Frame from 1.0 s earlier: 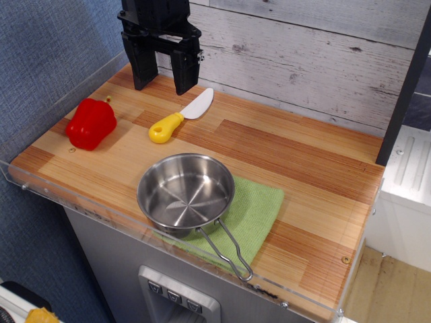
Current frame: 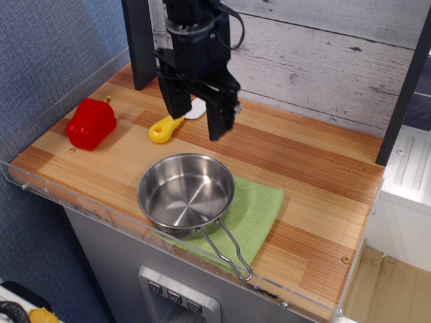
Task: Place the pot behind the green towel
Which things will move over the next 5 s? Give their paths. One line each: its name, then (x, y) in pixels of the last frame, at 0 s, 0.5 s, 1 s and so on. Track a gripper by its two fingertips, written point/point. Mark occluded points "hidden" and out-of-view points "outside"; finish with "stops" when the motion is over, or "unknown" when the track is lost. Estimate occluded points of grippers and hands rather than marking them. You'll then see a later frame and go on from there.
steel pot with wire handle: (189, 199) (189, 199) (189, 199) (186, 191) (184, 183) (182, 175) (213, 128) (256, 132) (277, 148) (274, 153) (273, 156)
black robot gripper: (178, 117)/(217, 139) (169, 142)/(212, 168) (191, 190)/(237, 219) (194, 186)/(229, 207) (198, 181)/(220, 195) (201, 176)/(212, 183) (233, 128)/(242, 133) (277, 136)/(286, 140) (302, 165)/(311, 170) (295, 185)/(304, 191) (275, 166)/(292, 176)

